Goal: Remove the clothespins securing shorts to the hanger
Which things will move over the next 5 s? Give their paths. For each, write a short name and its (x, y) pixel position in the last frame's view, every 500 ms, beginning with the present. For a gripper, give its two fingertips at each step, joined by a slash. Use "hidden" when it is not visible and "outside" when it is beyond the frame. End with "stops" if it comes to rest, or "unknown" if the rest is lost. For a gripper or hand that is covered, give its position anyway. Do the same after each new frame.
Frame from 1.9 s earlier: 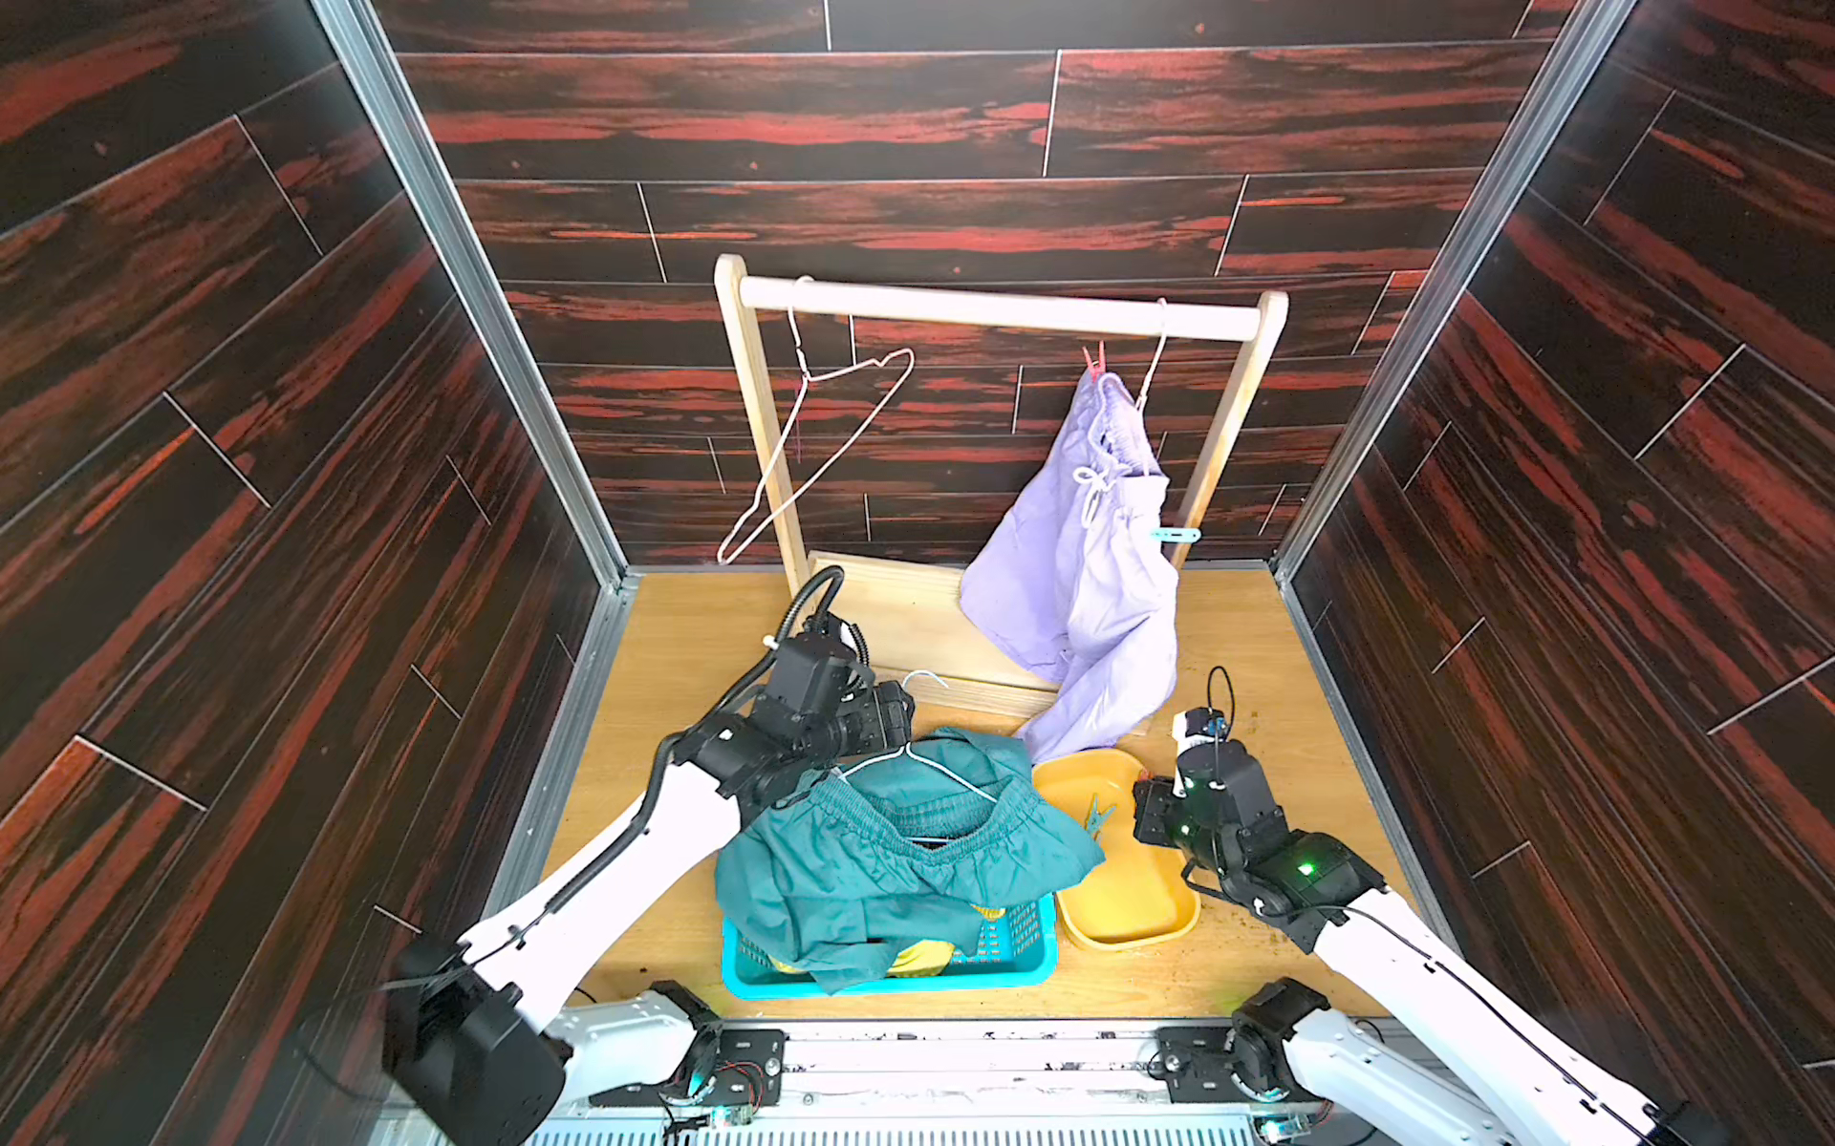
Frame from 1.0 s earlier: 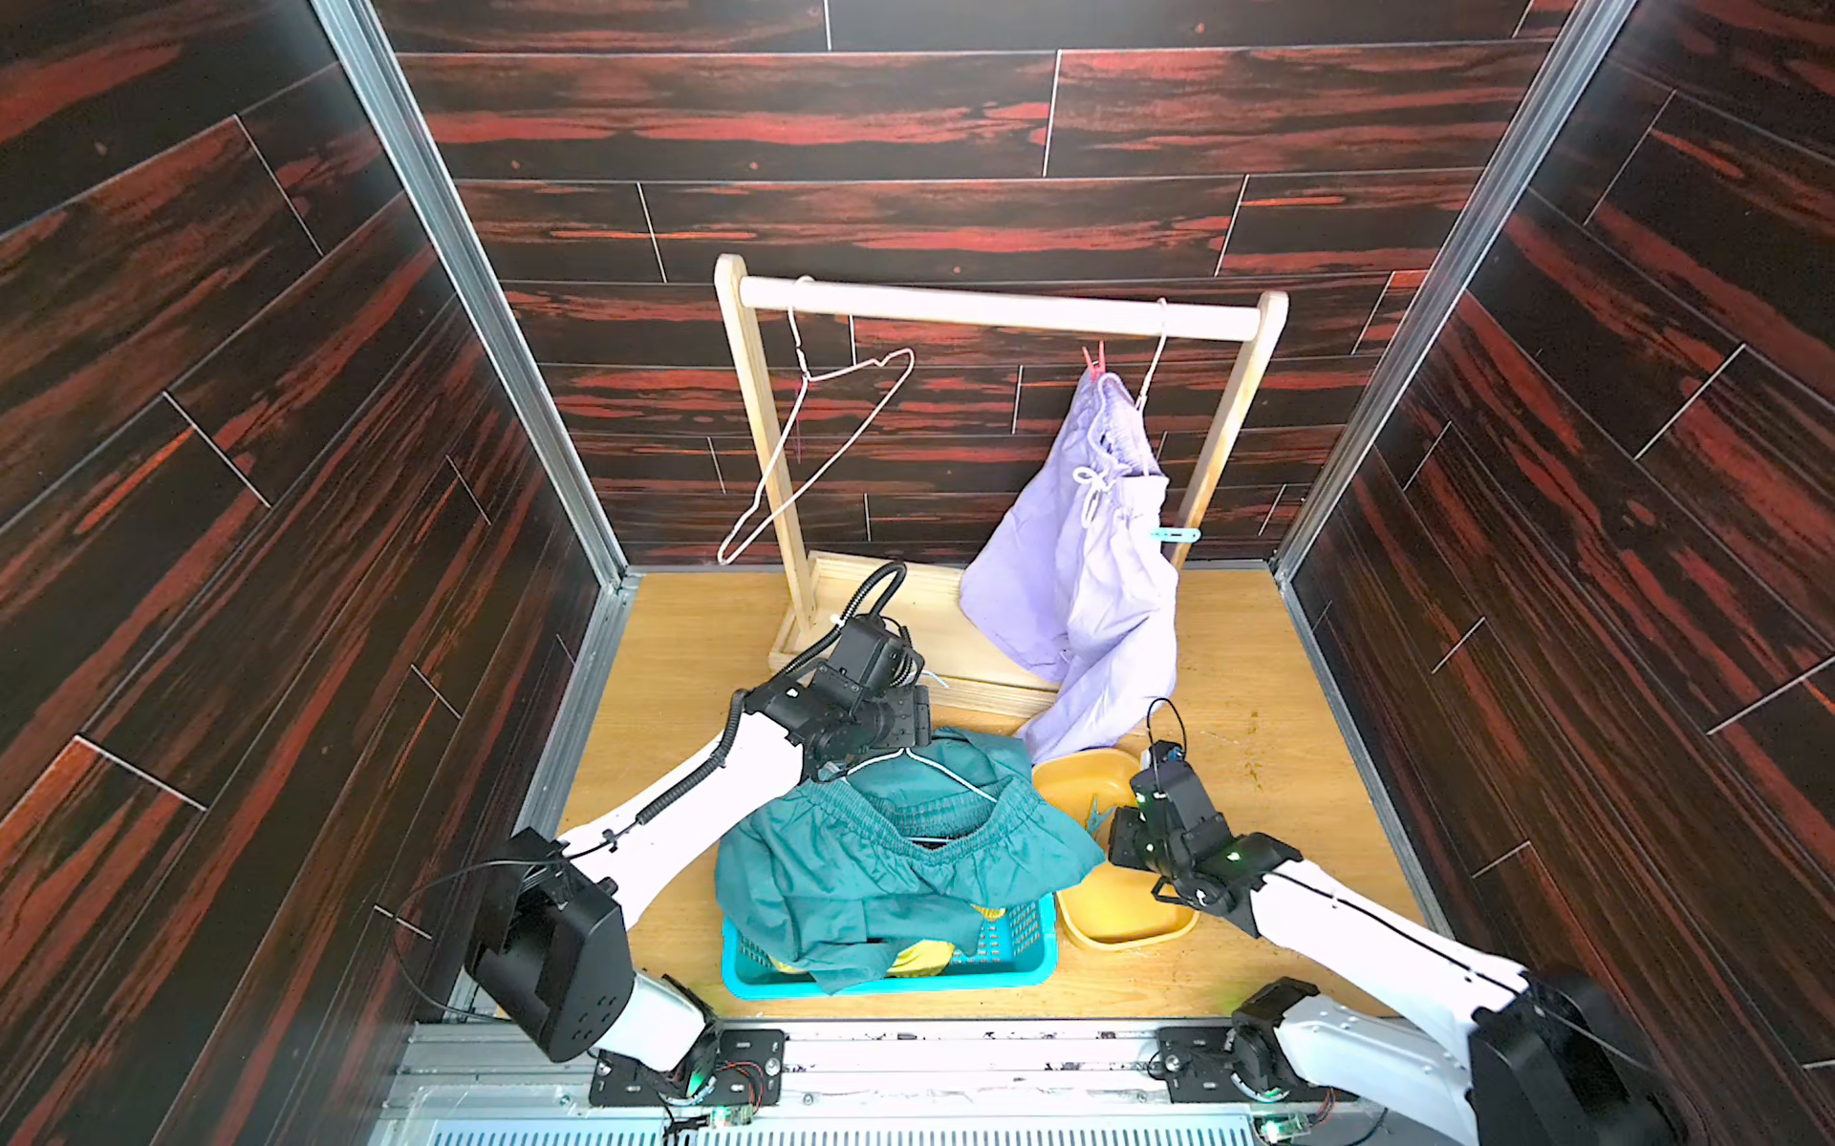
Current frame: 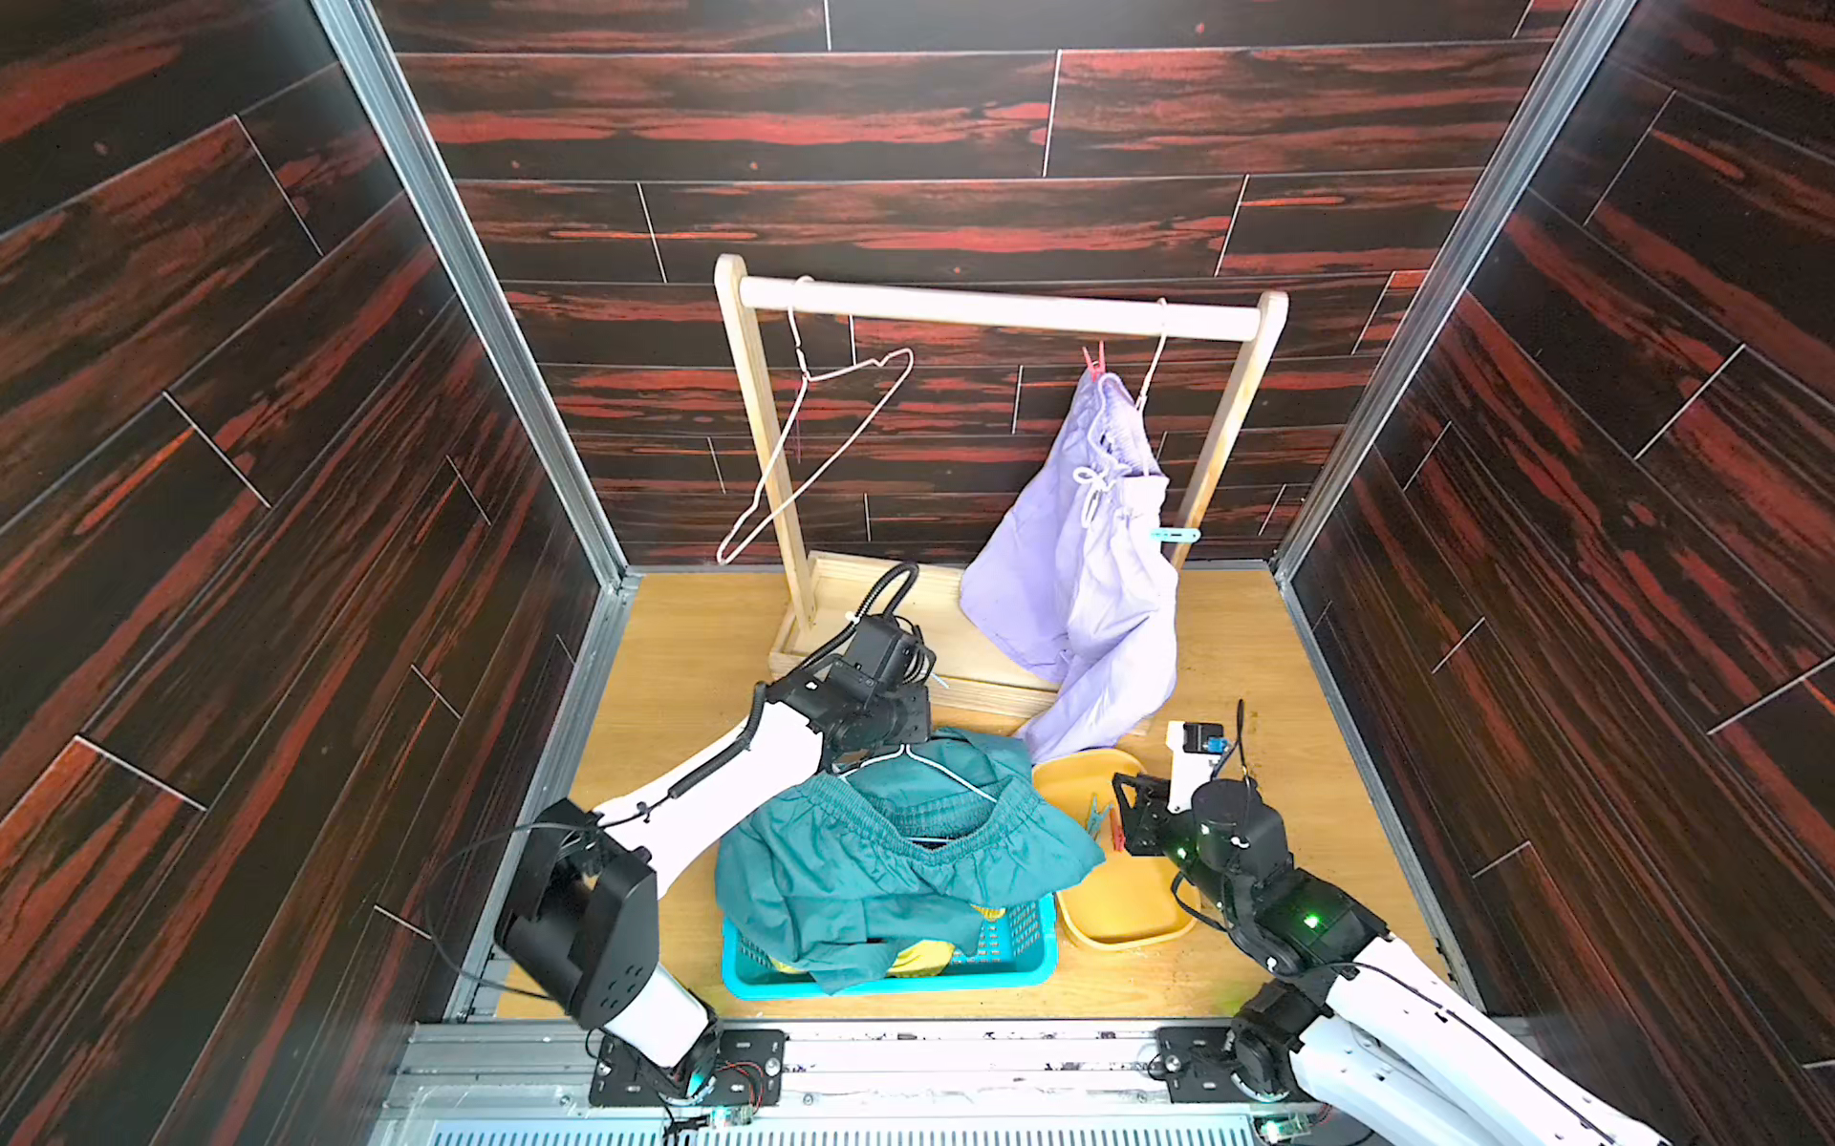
white wire hanger: (903, 779) (897, 765) (870, 724) (853, 695) (863, 692) (873, 693) (887, 700) (902, 708) (917, 716) (920, 728) (922, 736)
teal shorts: (897, 854) (892, 851) (889, 847) (880, 831) (876, 831) (875, 833) (875, 831) (875, 828) (875, 825) (866, 845) (866, 845)
robot's left gripper: (901, 715)/(927, 713) (918, 693)/(923, 693) (870, 622)/(874, 622) (843, 592)/(848, 593) (855, 590)/(859, 591) (868, 595)/(872, 597) (870, 597)/(874, 598) (911, 627)/(915, 630) (906, 666)/(909, 670) (914, 673)/(916, 677) (932, 686)/(934, 690)
robot's right gripper: (1113, 779)/(1134, 779) (1081, 759)/(1103, 755) (1025, 696)/(1055, 683) (957, 685)/(989, 657) (953, 695)/(984, 673) (969, 695)/(983, 686) (1039, 685)/(1053, 679) (1072, 669)/(1075, 668) (1074, 656)/(1076, 656) (1090, 674)/(1115, 667) (1057, 698)/(1076, 651)

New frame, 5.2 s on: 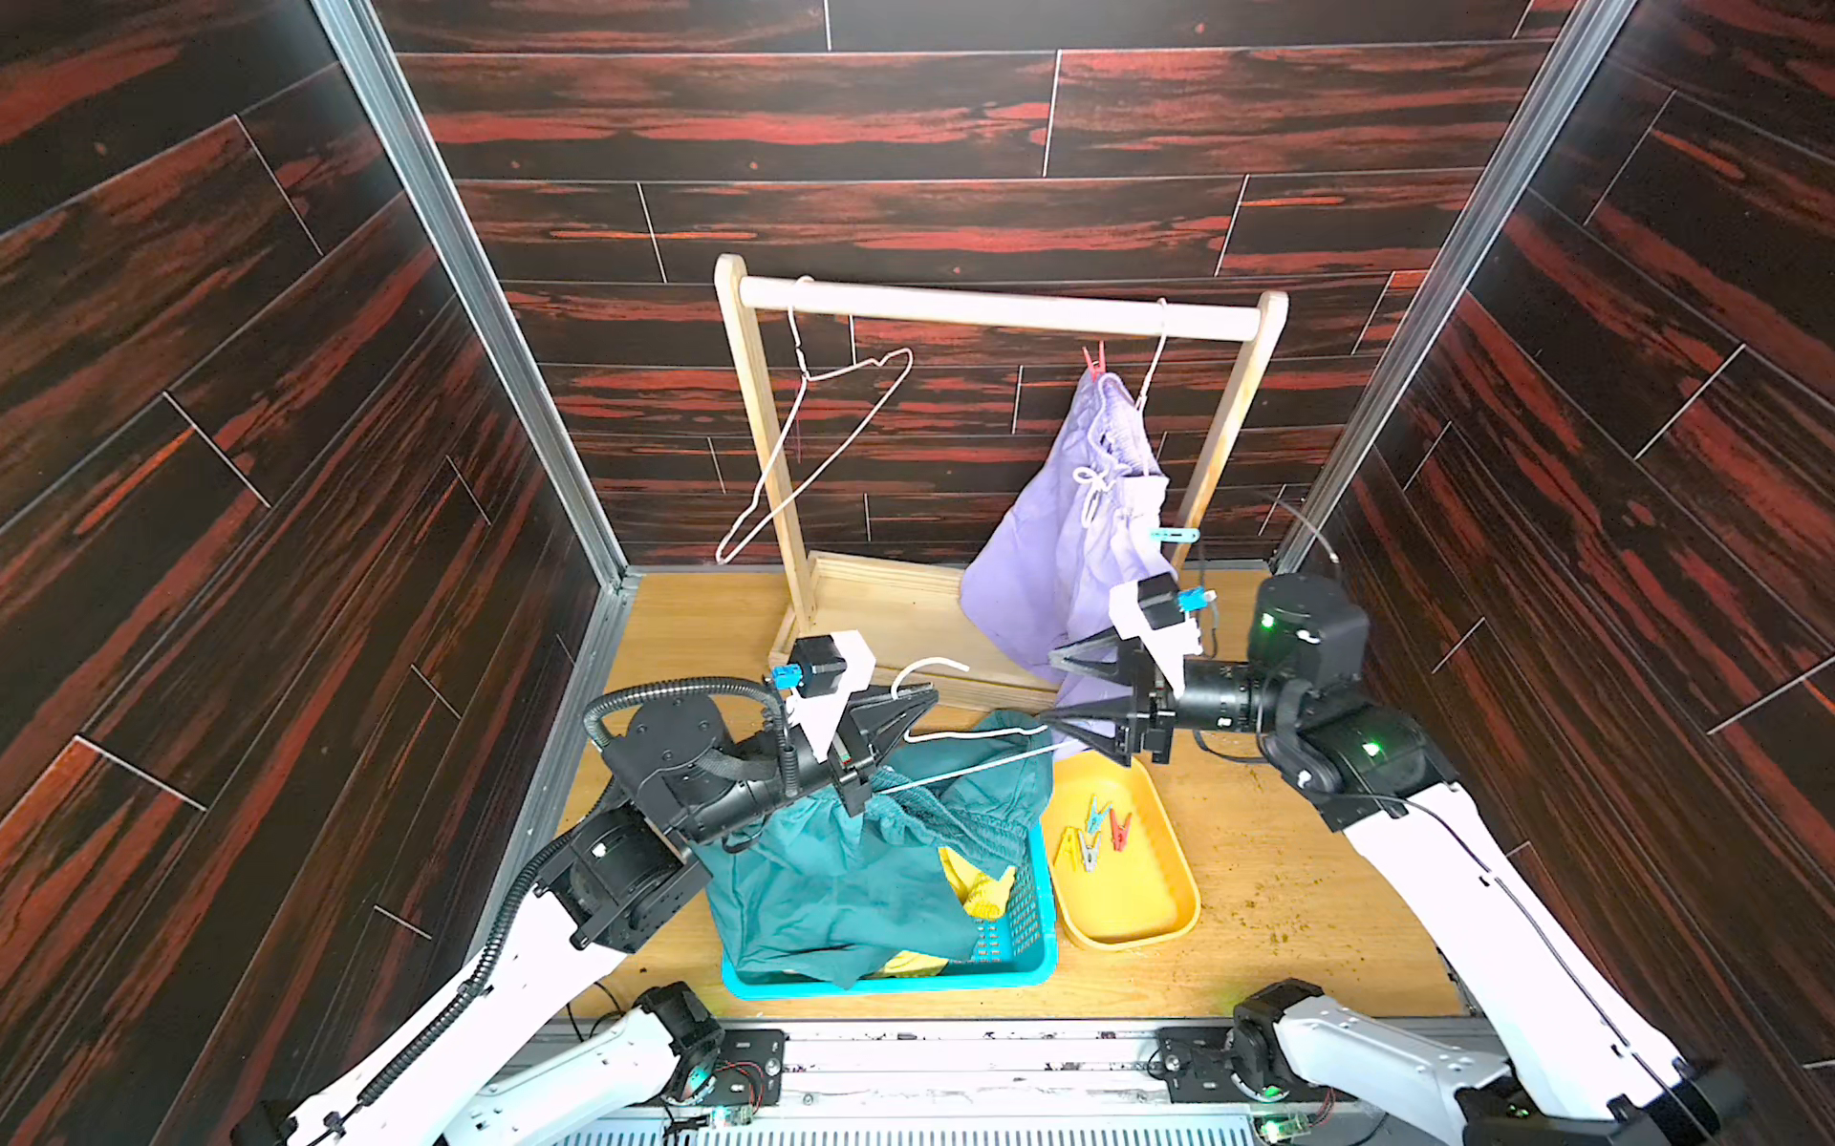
robot's left gripper: (933, 689)/(935, 693) (932, 693)/(935, 697) (932, 692)/(934, 696) (932, 692)/(934, 696) (932, 692)/(934, 696) (912, 666)/(942, 707) (817, 690)/(876, 740) (733, 727)/(794, 734) (758, 783)/(815, 764) (793, 770)/(842, 754) (812, 768)/(841, 760)
robot's right gripper: (1043, 714)/(1050, 658) (1015, 732)/(1010, 675) (980, 742)/(972, 698) (958, 755)/(950, 719) (948, 759)/(943, 736) (944, 755)/(943, 751) stops

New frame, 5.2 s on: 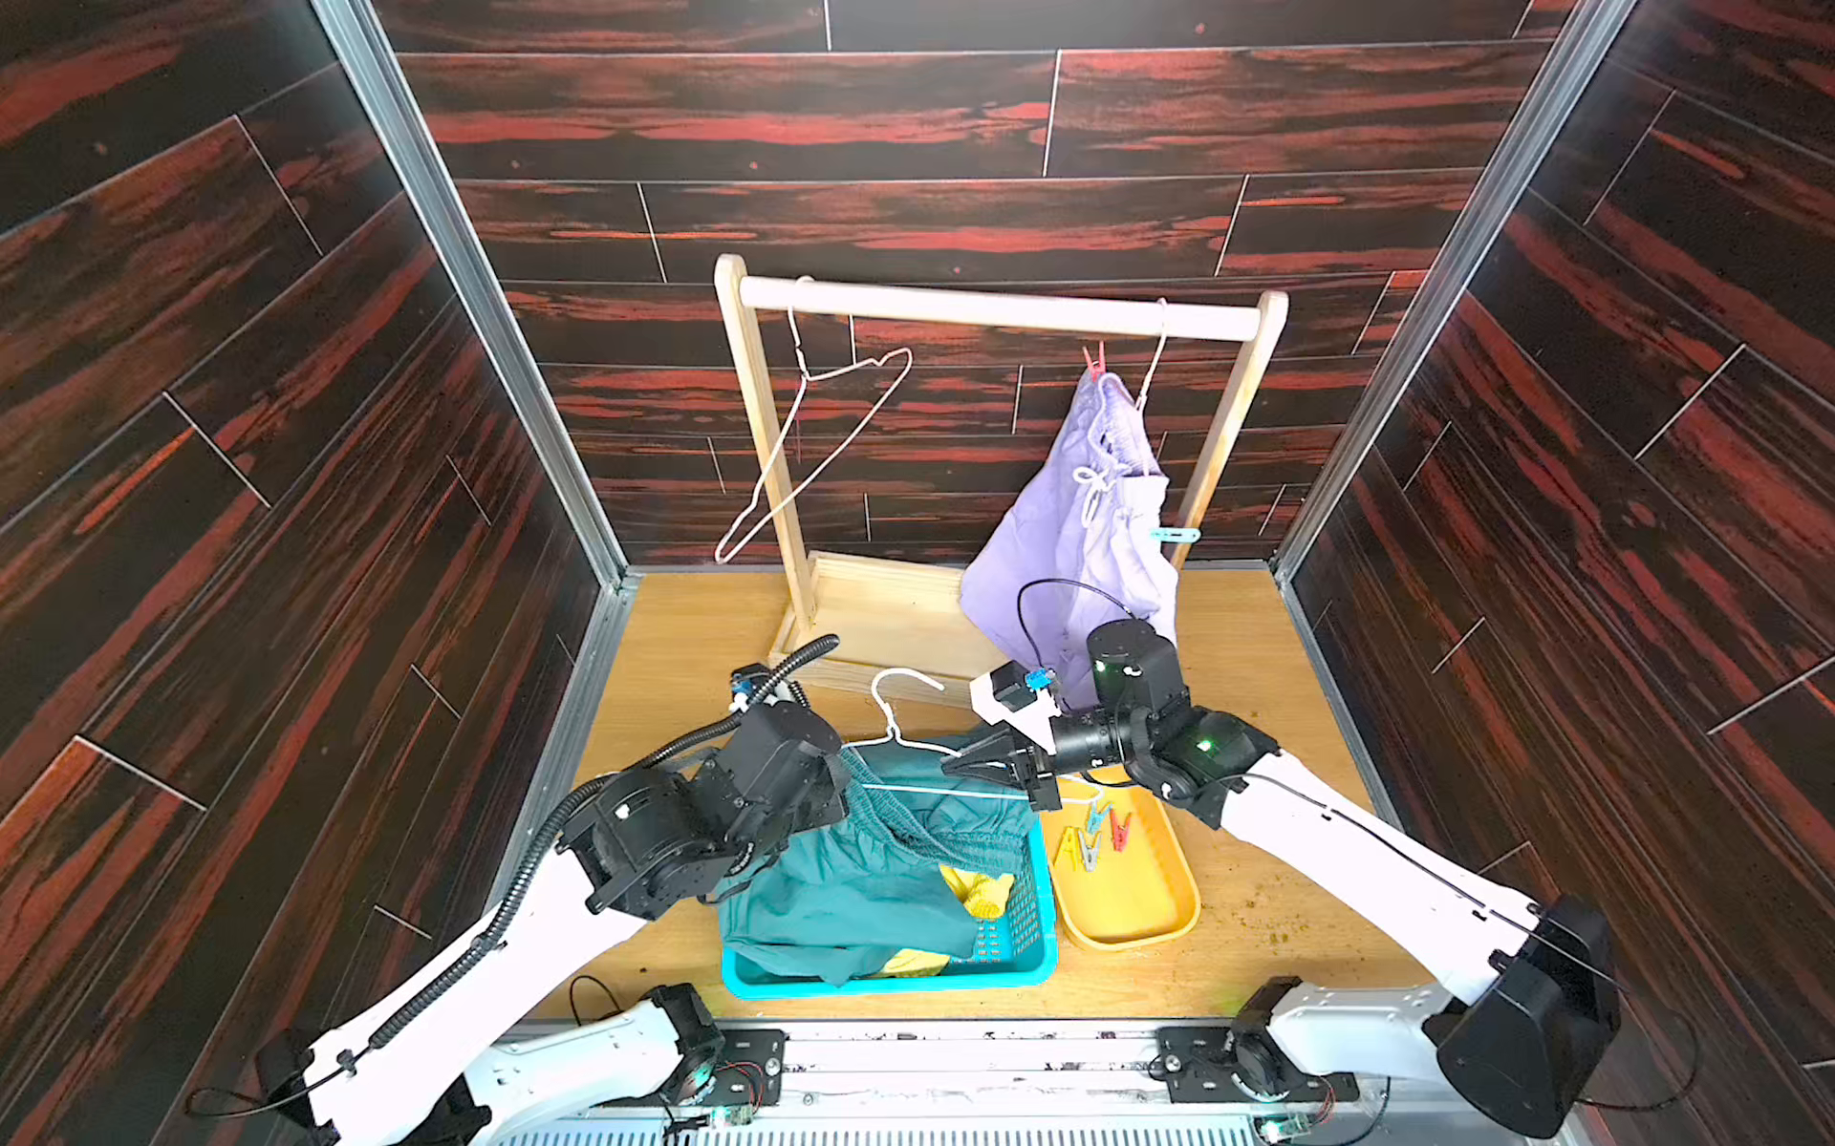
white wire hanger: (917, 759) (927, 762) (967, 765) (983, 734) (1018, 731) (1060, 736) (1060, 727) (1009, 719) (938, 756) (920, 848) (983, 877)
robot's left gripper: (815, 773)/(835, 767) (809, 764)/(811, 764) (753, 762)/(754, 762) (773, 741)/(774, 741) (768, 739)/(770, 739) (771, 739)/(773, 739) (782, 740)/(783, 740) (824, 729)/(825, 730) (793, 697)/(794, 698) (808, 675)/(809, 676) (883, 683)/(885, 684)
robot's right gripper: (943, 769)/(943, 765) (948, 775)/(948, 772) (1036, 778)/(1036, 773) (1046, 738)/(1048, 735) (1050, 700)/(1052, 697) (1112, 747)/(1114, 743) (1144, 695)/(1146, 692) (1098, 666)/(1100, 664) (954, 779)/(955, 776) (900, 868)/(900, 864) (968, 893)/(969, 890)

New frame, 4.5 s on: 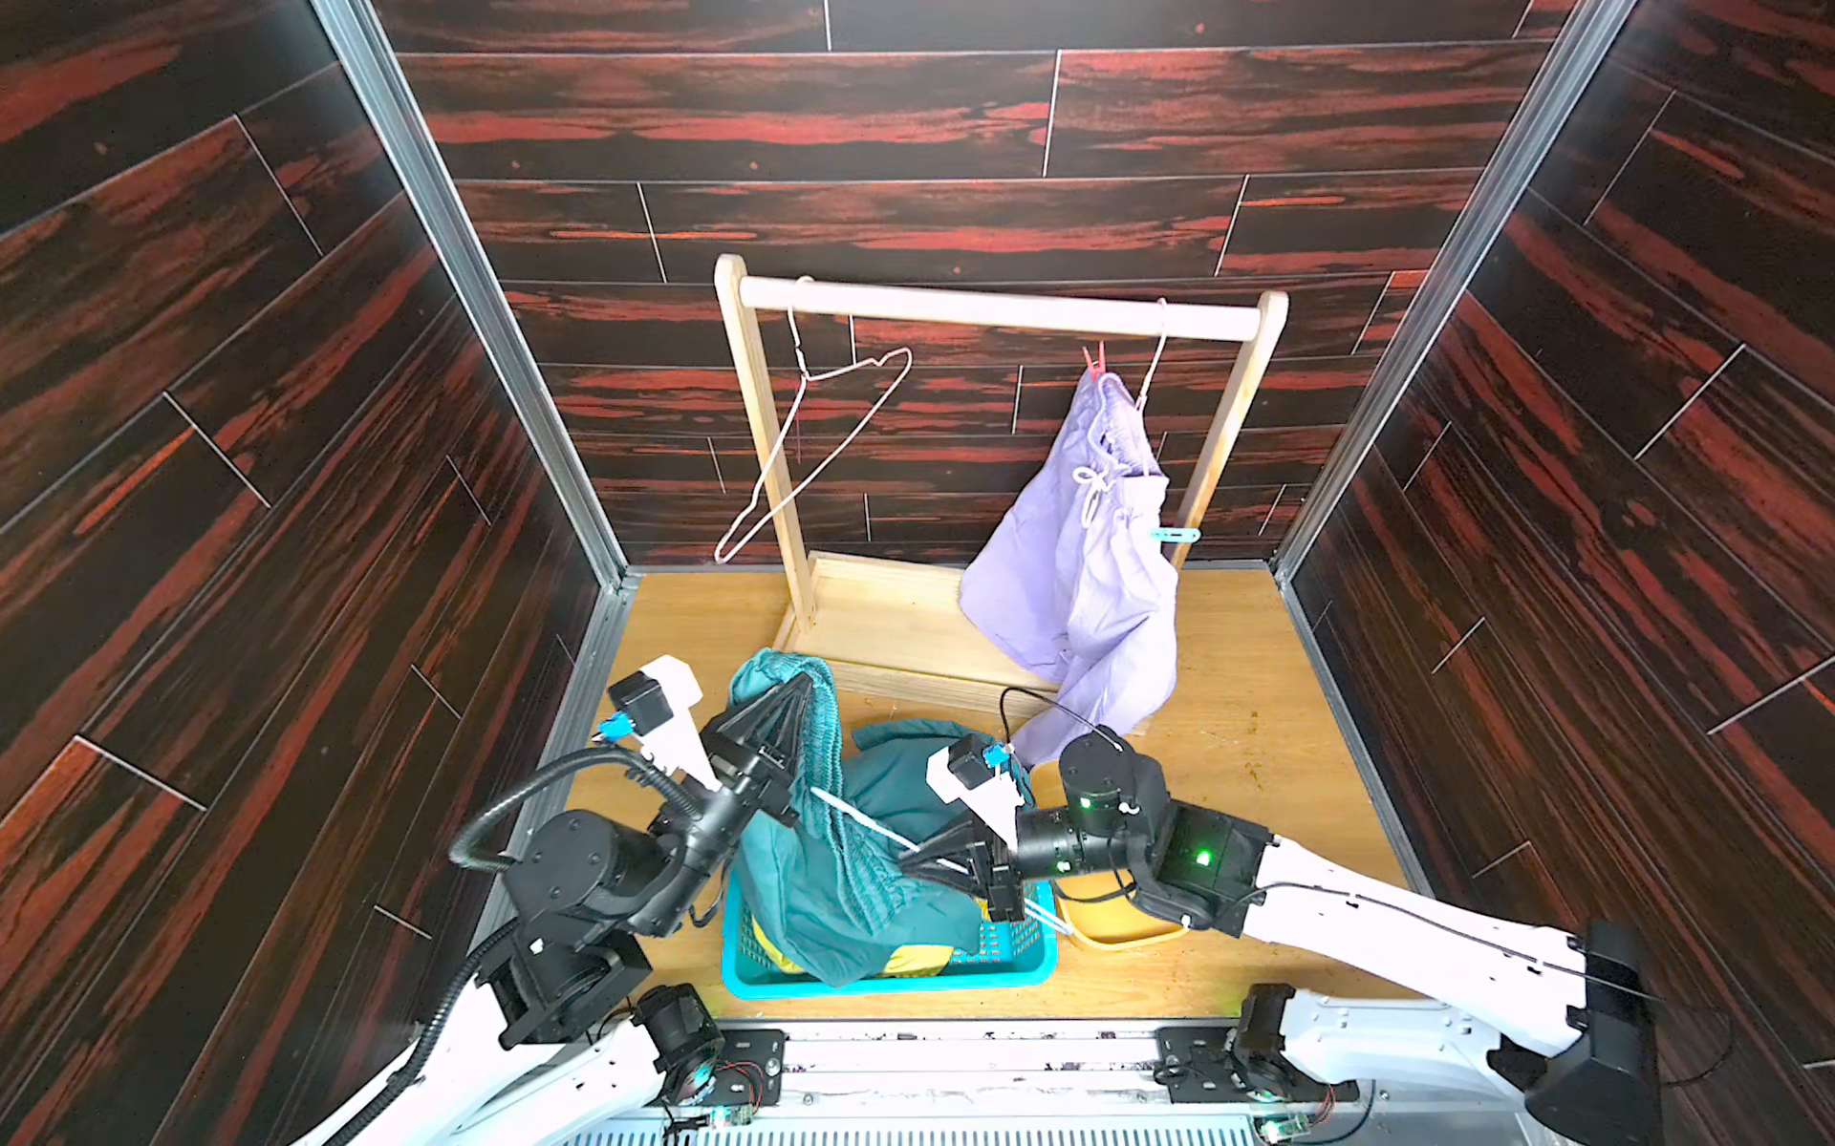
white wire hanger: (920, 848) (983, 877) (1147, 811) (1171, 764) (1090, 719) (1078, 708) (1075, 690) (1063, 655) (1058, 648) (1068, 650) (1054, 679)
teal shorts: (857, 831) (866, 839) (884, 852) stops
robot's left gripper: (808, 675)/(809, 676) (883, 683)/(885, 684) (918, 714)/(920, 714) (979, 799)/(980, 800) (968, 851)/(969, 851) (961, 851)/(985, 858) (901, 816)/(964, 843) (889, 782)/(955, 824) (936, 863)/(991, 902) (934, 834)/(987, 874) (891, 690)/(965, 746)
robot's right gripper: (900, 868)/(900, 864) (968, 893)/(969, 890) (1157, 817)/(1160, 814) (1154, 774)/(1157, 772) (1084, 726)/(1087, 725) (1080, 714)/(1082, 712) (1082, 699)/(1084, 698) (1074, 666)/(1076, 664) (1070, 660)/(1072, 658) (1081, 665)/(1082, 663) (1074, 685)/(1075, 682)

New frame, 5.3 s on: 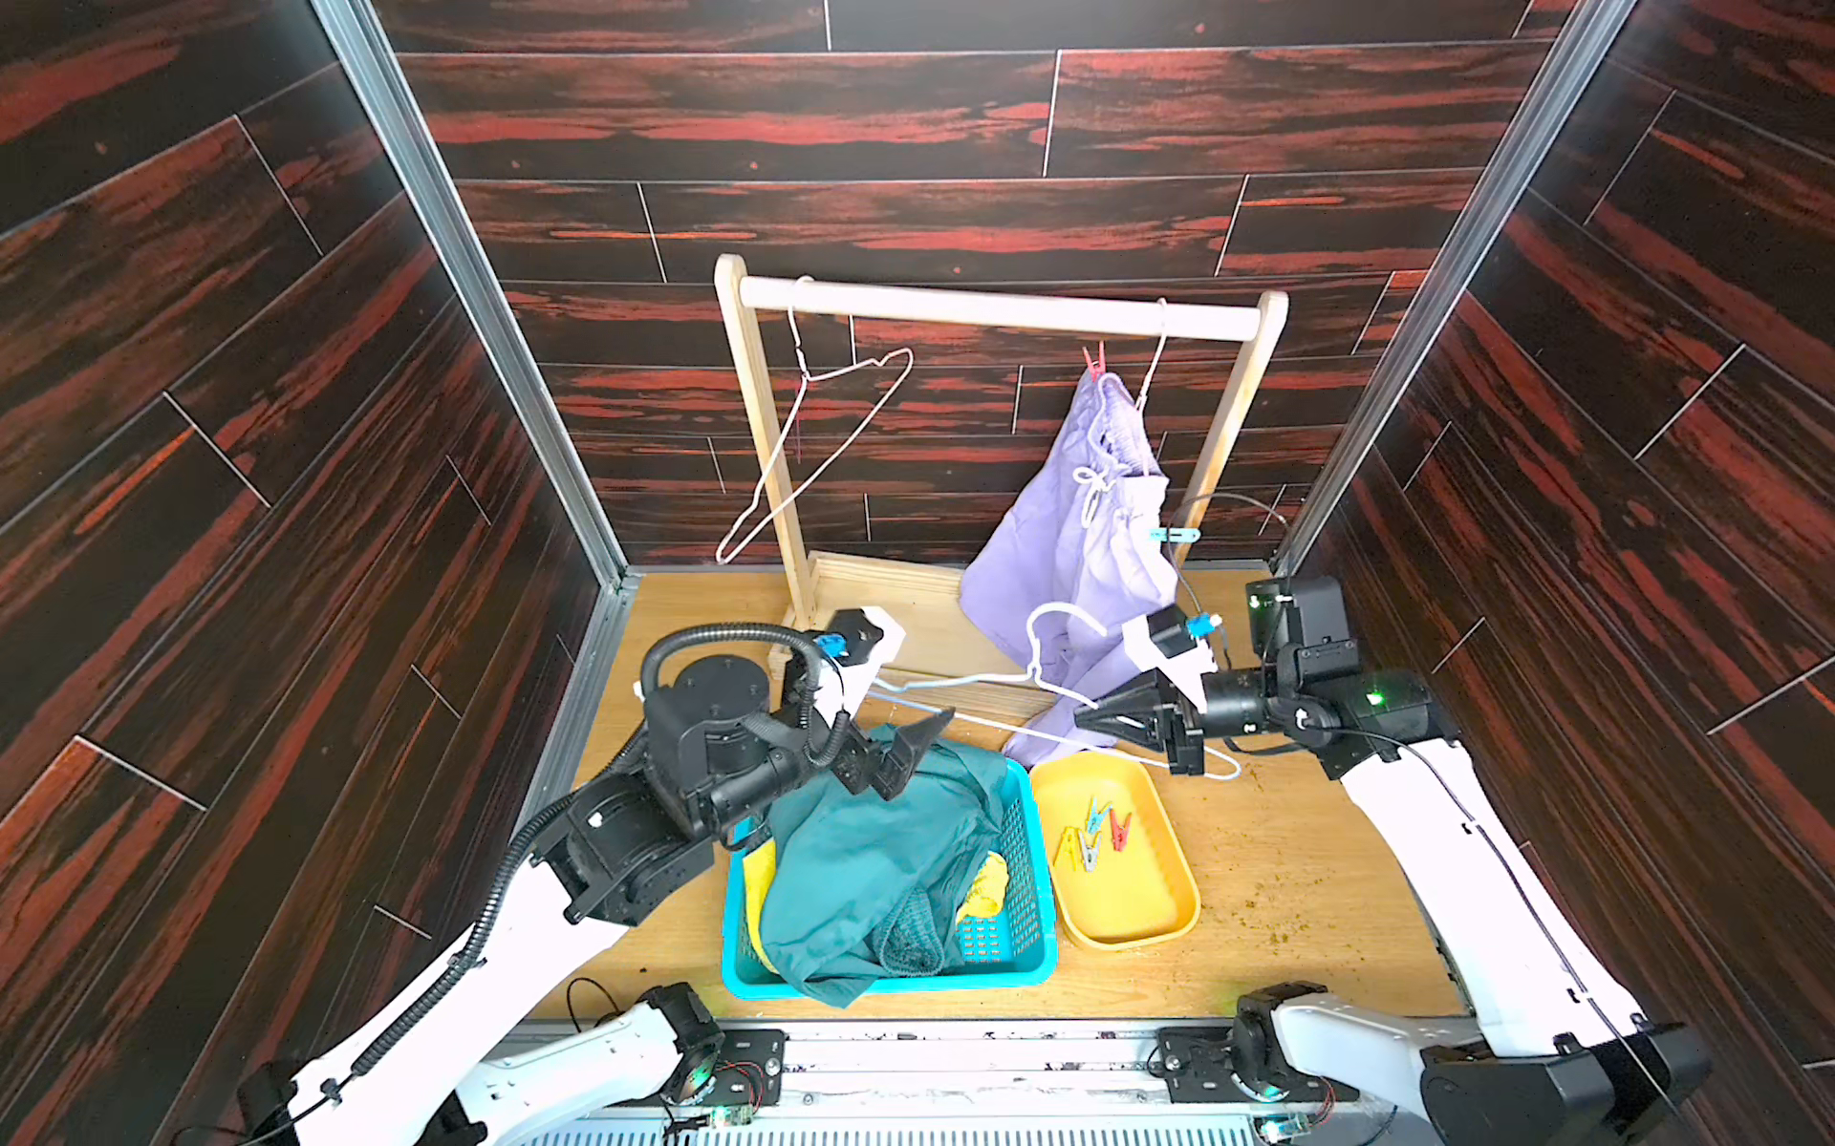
white wire hanger: (1044, 699) (1048, 746) (1051, 765) (1047, 761) (1021, 704) (960, 604) (919, 512) (930, 451) (906, 415) stops
robot's left gripper: (887, 644)/(955, 715) (929, 705)/(965, 798) (953, 744)/(966, 794) (959, 777)/(959, 780) (932, 766)/(933, 769) (881, 674)/(884, 676) (858, 609)/(861, 610) (892, 536)/(895, 537) (874, 479)/(877, 480) (889, 480)/(892, 481) (884, 454)/(886, 455)
robot's right gripper: (1077, 720)/(1077, 716) (1087, 766)/(1086, 761) (1093, 775)/(1092, 771) (1094, 771)/(1091, 762) (1101, 764)/(1128, 666) (1193, 603)/(1290, 561) (1216, 593)/(1318, 576) (1204, 609)/(1302, 594) (1196, 616)/(1291, 601) (1195, 622)/(1290, 606) (1205, 628)/(1303, 613)

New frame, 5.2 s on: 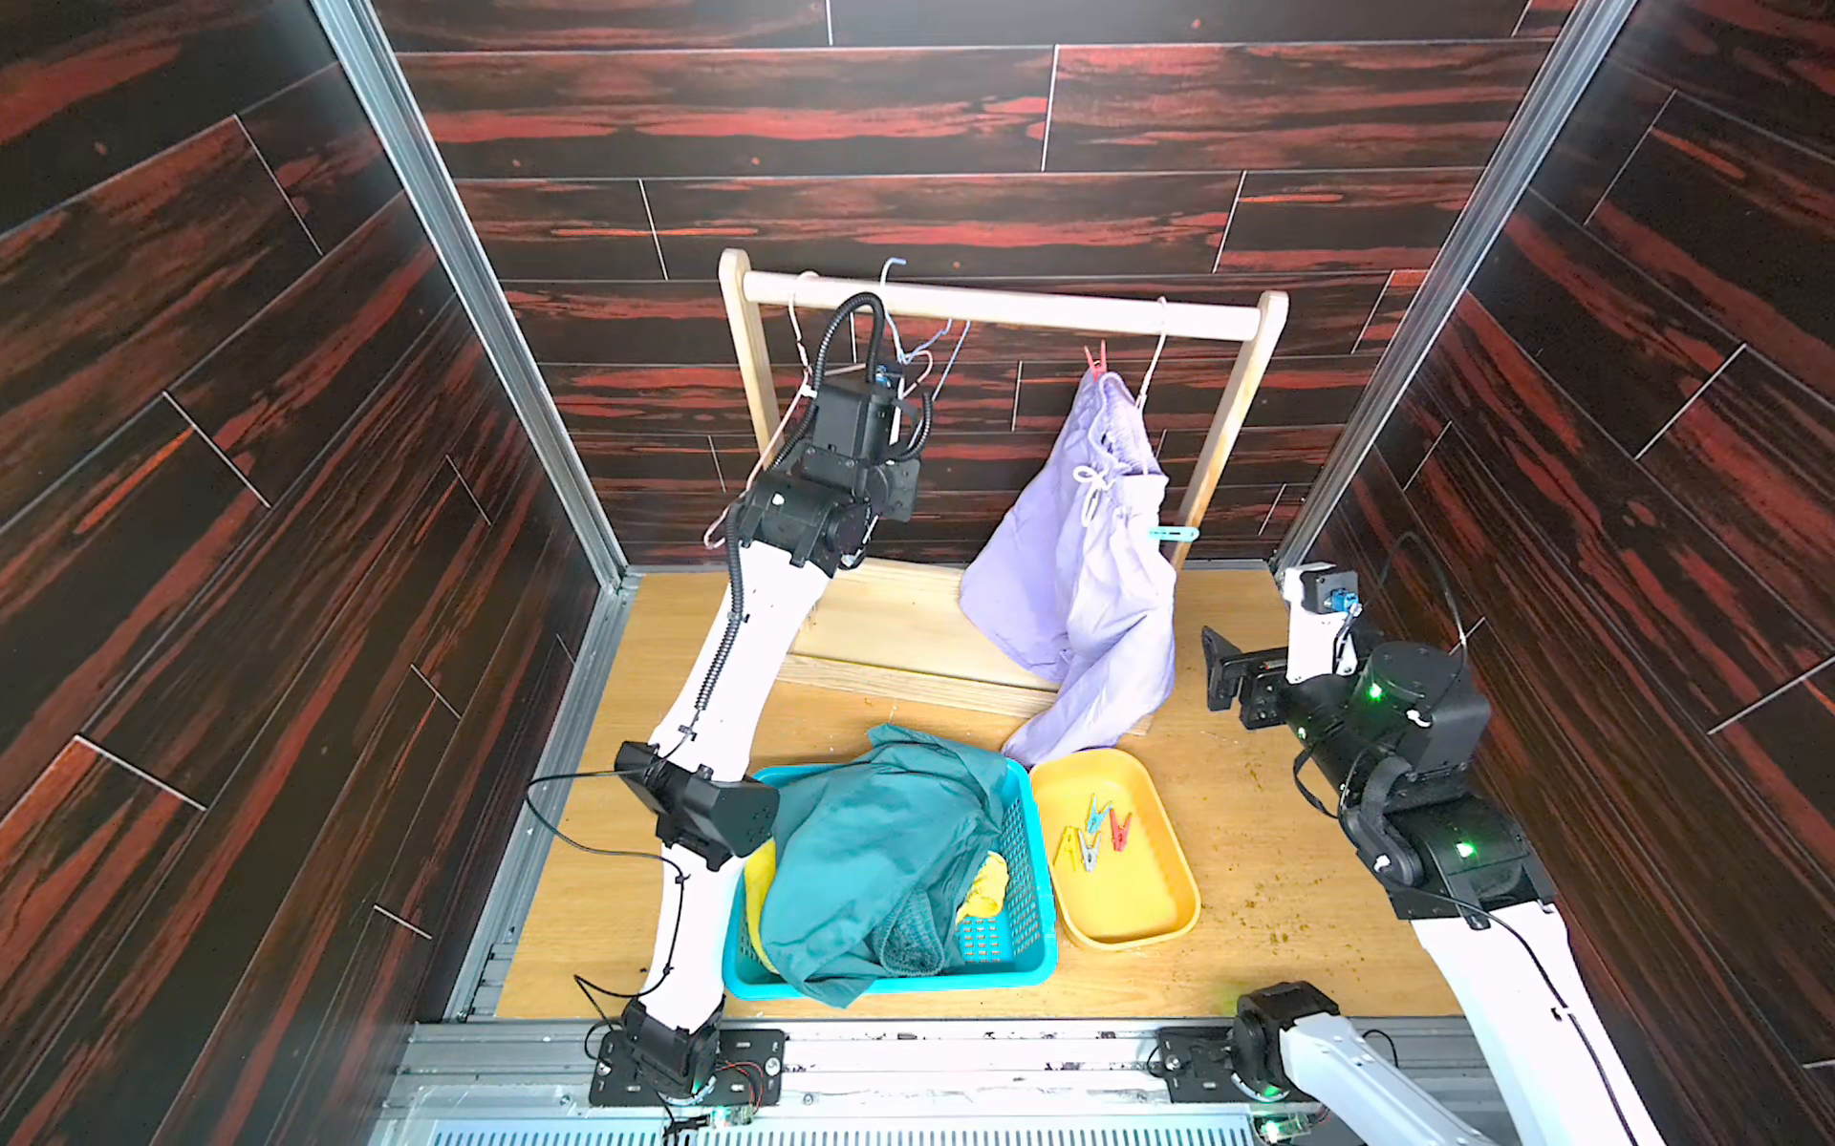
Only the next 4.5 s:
robot's left gripper: (887, 461)/(889, 461) (897, 484)/(899, 484) (862, 502)/(930, 517) (800, 489)/(889, 504) (917, 501)/(1003, 543) (1008, 509)/(1089, 550) (1083, 531)/(1162, 573) (1132, 573)/(1211, 615) (1110, 558)/(1184, 587) (993, 553)/(1052, 566)
robot's right gripper: (1206, 631)/(1303, 616) (1200, 632)/(1296, 616) (1196, 630)/(1291, 616) (1193, 615)/(1273, 611) (1206, 608)/(1265, 616) (1220, 614)/(1256, 630) (1219, 620)/(1255, 639) (1221, 637)/(1258, 661) stops

